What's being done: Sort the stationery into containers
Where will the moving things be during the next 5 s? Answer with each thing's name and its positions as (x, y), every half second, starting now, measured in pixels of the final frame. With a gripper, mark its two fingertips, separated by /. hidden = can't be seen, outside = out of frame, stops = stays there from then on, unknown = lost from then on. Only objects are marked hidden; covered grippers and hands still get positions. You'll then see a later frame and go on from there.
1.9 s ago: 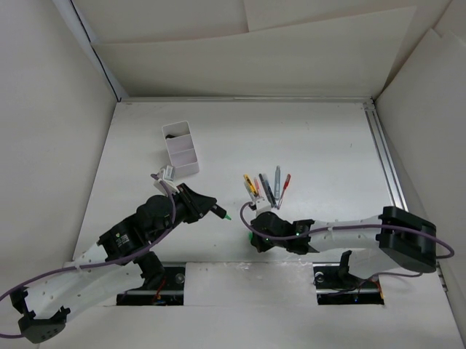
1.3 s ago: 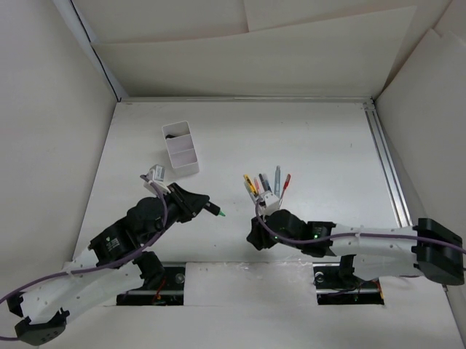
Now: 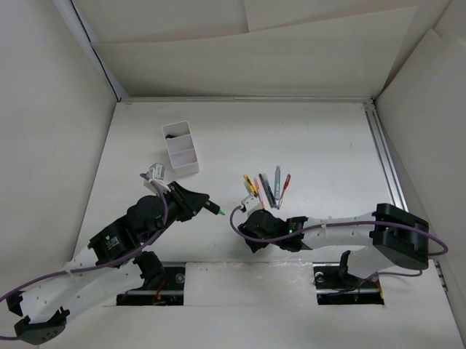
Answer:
black highlighter with green tip: (210, 207) (210, 206) (211, 205) (221, 205) (233, 204) (236, 206) (236, 207) stops
left gripper: (209, 196)/(204, 206) (208, 195)/(203, 205) (209, 195)/(204, 204) (219, 195)/(214, 203) (231, 194)/(225, 202) (236, 195)/(229, 203) (235, 197)/(229, 205) (238, 198)/(231, 206) stops
right gripper: (248, 244)/(244, 233) (250, 241)/(247, 232) (254, 238)/(253, 230) (255, 226)/(262, 217) (255, 228)/(261, 219) (253, 228)/(259, 218) stops

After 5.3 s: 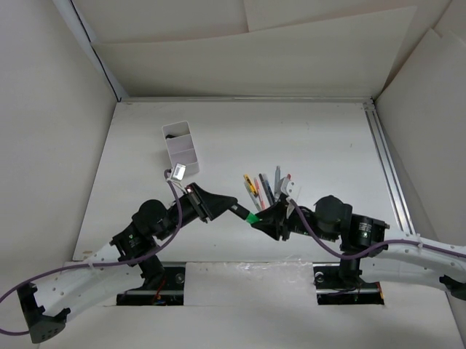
black highlighter with green tip: (237, 209) (237, 205) (237, 200) (235, 198) (232, 194) (233, 199) (237, 210) (241, 221) (239, 205) (224, 170) (189, 137)
green highlighter cap: (252, 219) (251, 214) (250, 210) (250, 206) (246, 204) (245, 211) (247, 223) (250, 236) (249, 218) (235, 180) (200, 144)
left gripper: (237, 200)/(231, 207) (237, 195)/(231, 203) (236, 191)/(230, 199) (233, 189)/(228, 197) (230, 185)/(224, 193) (233, 189)/(227, 196) (239, 199)/(232, 206) (244, 210)/(237, 216) (241, 193)/(234, 201) (224, 159)/(218, 169) (186, 128)/(181, 136)
right gripper: (251, 225)/(258, 214) (250, 221)/(257, 210) (249, 216)/(256, 206) (248, 212)/(255, 202) (245, 210)/(251, 200) (241, 205)/(248, 193) (238, 197)/(245, 183) (235, 189)/(243, 173) (265, 202)/(276, 188) (268, 214)/(280, 202) (272, 219)/(283, 207)

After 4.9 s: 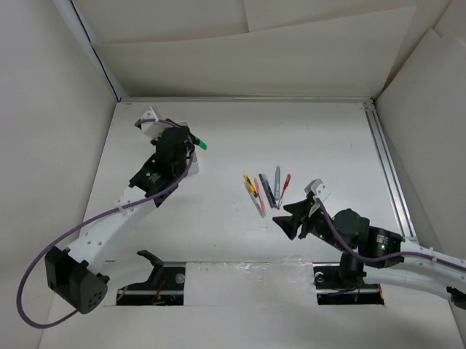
black highlighter with green tip: (191, 137) (177, 133) hidden hidden hidden hidden hidden (170, 135) stops
green highlighter cap: (202, 145) (185, 138) hidden hidden hidden hidden hidden hidden hidden hidden hidden
left gripper: (188, 129)/(183, 137) (177, 127)/(171, 134) (176, 127)/(169, 132) (176, 127)/(169, 131) (178, 126)/(167, 130) (175, 118)/(167, 124) (183, 141)/(178, 147) (196, 178)/(194, 182) (208, 190)/(206, 194) (245, 182)/(242, 186) (271, 178)/(274, 181)
right gripper: (272, 218)/(283, 207) (271, 222)/(281, 210) (269, 224)/(279, 211) (268, 226)/(277, 213) (267, 226)/(277, 213) (275, 217)/(280, 210) (277, 208)/(278, 203) (274, 201)/(273, 193) (275, 185)/(280, 182) (300, 184)/(301, 172) (321, 184)/(322, 166)

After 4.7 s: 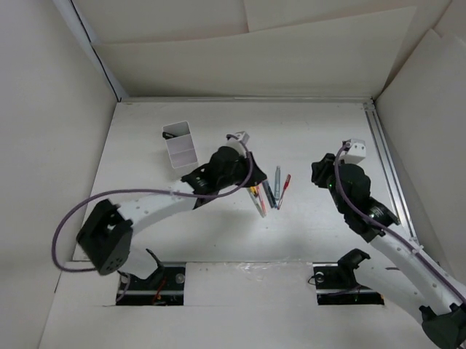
left gripper: (267, 175)/(263, 180) (274, 180)/(281, 182) (274, 180)/(282, 182) (274, 182)/(283, 183) (276, 181)/(285, 183) (277, 181)/(285, 182) (276, 183)/(285, 185) (277, 184)/(285, 186) (278, 184)/(285, 186) (280, 183)/(286, 185) (282, 182)/(288, 185)
right gripper: (312, 181)/(312, 165) (326, 186)/(327, 167) (328, 192)/(327, 171) (328, 194)/(327, 172) (328, 195)/(326, 172) (328, 195)/(325, 172) (327, 196)/(324, 173) stops

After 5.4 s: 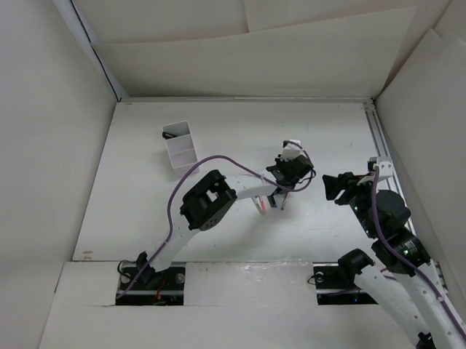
light blue utility knife: hidden hidden hidden hidden hidden hidden (170, 125) (170, 126) (170, 129) (174, 145) (176, 151)
left gripper: (282, 182)/(288, 185) (277, 172)/(283, 174) (263, 159)/(269, 161) (200, 146)/(205, 149) (170, 135)/(174, 138) (170, 133)/(175, 133) (169, 130)/(174, 128) (168, 129)/(173, 126) (168, 131)/(173, 128) (165, 133)/(175, 127) (166, 120)/(178, 116)
right gripper: (327, 199)/(323, 175) (327, 199)/(323, 175) (328, 200)/(323, 175) (321, 205)/(314, 181) (317, 208)/(308, 184) (316, 207)/(306, 183) (316, 207)/(306, 183) (317, 207)/(306, 181) (318, 207)/(307, 181) (317, 207)/(306, 182) (316, 208)/(305, 184)

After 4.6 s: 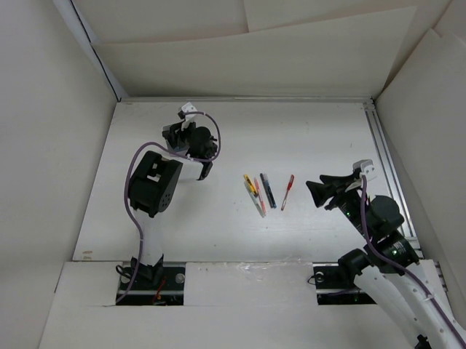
left gripper: (164, 134)/(176, 126) (166, 116)/(178, 113) (191, 129)/(199, 130) (214, 151)/(221, 151) (237, 172)/(244, 171) (246, 181)/(254, 180) (247, 182)/(255, 180) (248, 184)/(256, 181) (248, 185)/(256, 182) stops
right gripper: (317, 207)/(306, 182) (316, 209)/(304, 185) (313, 213)/(301, 192) stops

